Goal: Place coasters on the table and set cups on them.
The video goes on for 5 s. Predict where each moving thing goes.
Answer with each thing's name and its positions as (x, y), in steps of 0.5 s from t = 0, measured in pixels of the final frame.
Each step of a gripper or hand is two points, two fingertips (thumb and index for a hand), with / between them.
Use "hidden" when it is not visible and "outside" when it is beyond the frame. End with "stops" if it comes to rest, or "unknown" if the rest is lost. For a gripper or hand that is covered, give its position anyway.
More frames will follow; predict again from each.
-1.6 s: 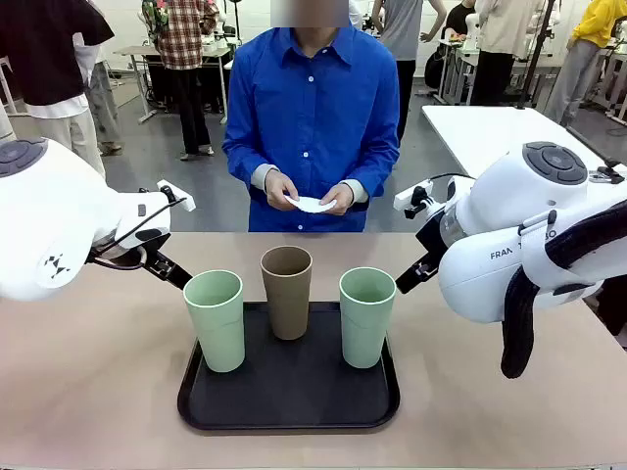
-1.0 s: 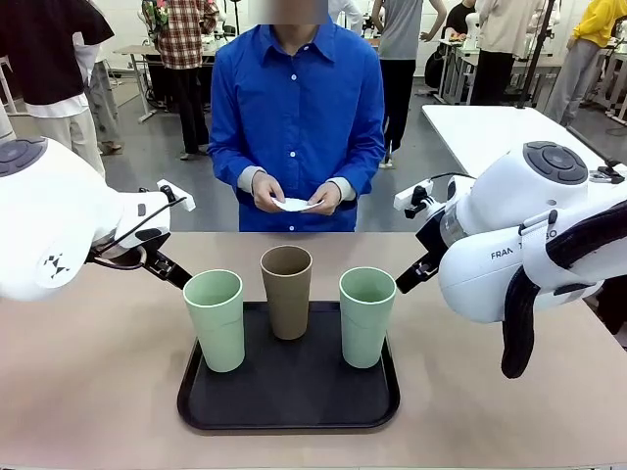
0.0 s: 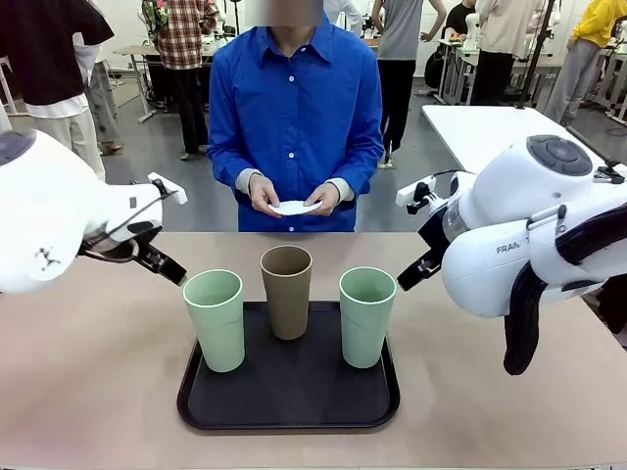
white scalloped coaster: (294, 208) (294, 208) (295, 208) (295, 207) (295, 206) (295, 206) (294, 207) (257, 219) (197, 240) (137, 261) (110, 271)
hand on the left: (277, 206)/(280, 215) (277, 205)/(280, 215) (276, 205)/(280, 215) (277, 204)/(280, 214) (278, 204)/(279, 213) (278, 204)/(279, 212) (278, 205)/(277, 213) (243, 217)/(239, 222) (186, 235)/(177, 237) (129, 254)/(115, 252) (164, 241)/(153, 243)
robot's left gripper: (183, 284)/(151, 263) (159, 265)/(123, 246) (144, 295)/(108, 274) (148, 292)/(112, 273) (116, 210)/(107, 236) (39, 229)/(45, 273) (24, 234)/(22, 279) (16, 236)/(12, 281) stops
robot's right gripper: (435, 264)/(401, 286) (458, 266)/(419, 287) (476, 301)/(430, 326) (469, 299)/(424, 319) (497, 254)/(479, 225) (576, 284)/(587, 234) (606, 306)/(617, 257) (619, 304)/outside stops

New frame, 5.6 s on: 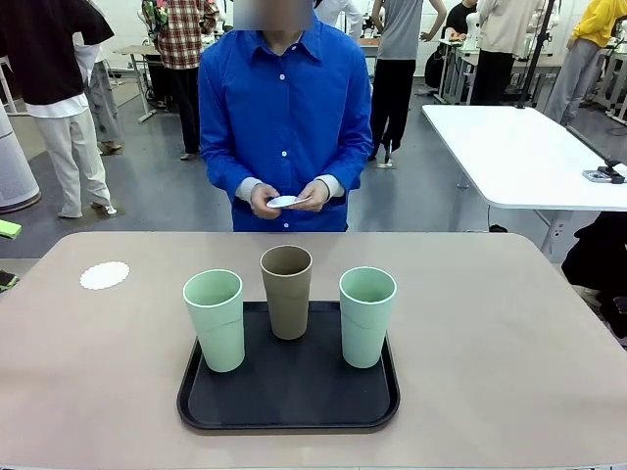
hand on the left: (279, 199)/(278, 211) (267, 201)/(266, 210) (264, 202)/(264, 211) (268, 202)/(268, 212) (273, 203)/(274, 212) (278, 204)/(279, 212) (280, 204)/(280, 213) stops
hand on the right: (298, 199)/(289, 207) (290, 199)/(283, 207) (287, 200)/(281, 208) (290, 200)/(287, 209) (296, 200)/(295, 209) (302, 200)/(304, 209) (304, 200)/(307, 210) stops
robot's left gripper: (16, 236)/(13, 281) (40, 243)/(29, 273) (93, 290)/(79, 272) (114, 325)/(106, 289) (116, 321)/(108, 285) (149, 273)/(146, 246) (149, 313)/(167, 290) (149, 326)/(168, 297) (145, 327)/(164, 296) (146, 328)/(166, 297) (164, 323)/(181, 294)

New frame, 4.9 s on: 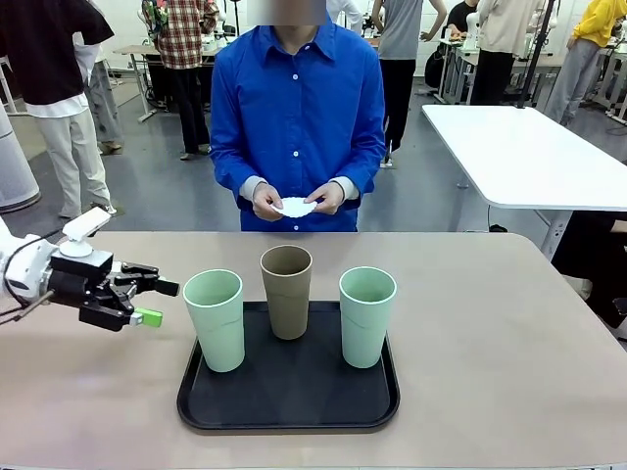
light green cup: (216, 319) (216, 319) (216, 319) (216, 319) (218, 319) (222, 319) (223, 321) (225, 322) (226, 321) (219, 305) (195, 266)
robot's left gripper: (159, 322)/(177, 292) (170, 334)/(189, 304) (173, 337)/(193, 305) (188, 337)/(208, 306) (198, 337)/(217, 307) (208, 345)/(228, 314) (213, 353)/(233, 323) (222, 358)/(243, 328) (235, 354)/(248, 334) (228, 353)/(247, 325) (190, 288)/(210, 262)

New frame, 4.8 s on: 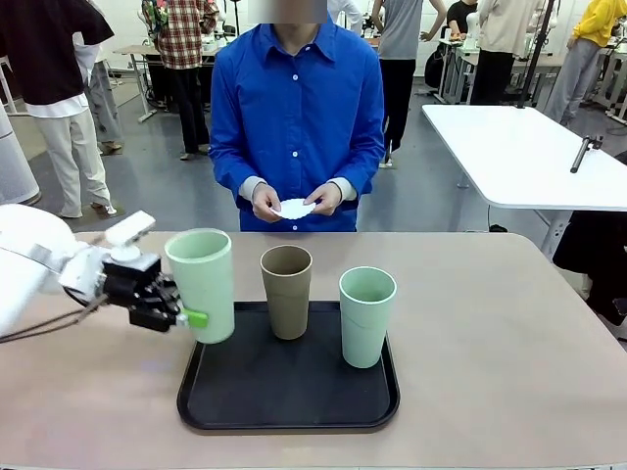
light green cup: (203, 283) (184, 241) (159, 211) (124, 198) (88, 184) (52, 169) (38, 164) (40, 170) (51, 187) (67, 206) (77, 220)
robot's left gripper: (206, 319)/(226, 291) (180, 258)/(201, 234) (178, 259)/(200, 235) (120, 225)/(134, 206) (65, 202)/(72, 186) (55, 192)/(59, 175) (56, 194)/(60, 177) (57, 197)/(61, 181) (67, 209)/(73, 193) (87, 237)/(93, 221) (97, 250)/(104, 235)

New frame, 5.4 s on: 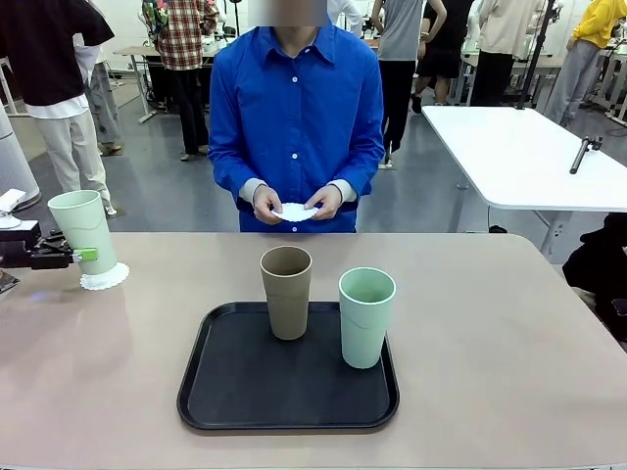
light green cup: (84, 231) (84, 232) (86, 236) (87, 237) (88, 239) (89, 241) stops
robot's left gripper: (97, 254)/(104, 239) (98, 255)/(105, 240) (99, 258)/(106, 243) (100, 259)/(108, 244) (104, 263)/(112, 248) (102, 266)/(111, 249) (99, 269)/(110, 250) (98, 273)/(110, 254) (95, 274)/(109, 254) stops

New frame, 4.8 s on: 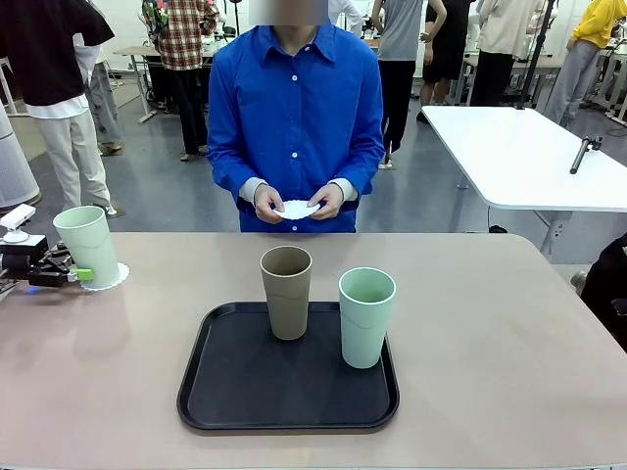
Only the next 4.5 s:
robot's left gripper: (93, 275)/(107, 255) (92, 274)/(106, 254) (84, 273)/(98, 254) (67, 274)/(83, 254) (43, 245)/(48, 231) (30, 223)/(23, 211) (7, 225)/outside (11, 249)/(3, 230) stops

